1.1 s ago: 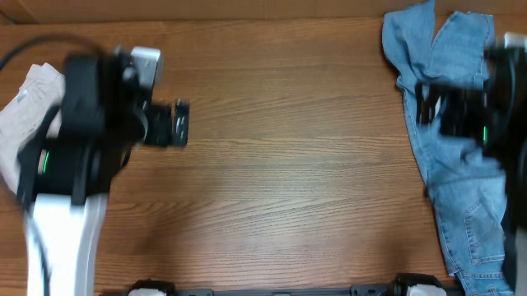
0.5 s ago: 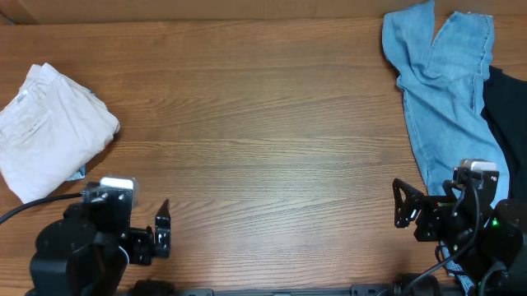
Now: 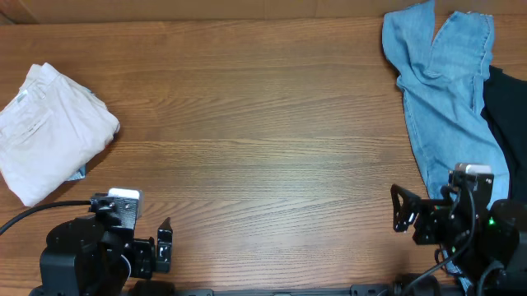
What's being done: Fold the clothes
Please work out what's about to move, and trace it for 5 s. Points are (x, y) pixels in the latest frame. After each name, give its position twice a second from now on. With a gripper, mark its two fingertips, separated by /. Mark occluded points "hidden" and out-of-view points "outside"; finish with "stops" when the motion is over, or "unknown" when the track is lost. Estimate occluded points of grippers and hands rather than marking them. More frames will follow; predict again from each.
robot's left gripper: (113, 215)/(169, 221) (113, 215)/(169, 221) (113, 215)/(169, 222) (113, 215)/(169, 222) (113, 215)/(169, 222) (113, 215)/(169, 222) (110, 205)/(166, 212) (136, 180)/(184, 186) (144, 166)/(191, 173) (148, 171)/(193, 177) (148, 171)/(193, 177)
robot's right gripper: (393, 184)/(441, 183) (377, 164)/(427, 147) (368, 171)/(418, 154) (358, 177)/(402, 160) stops

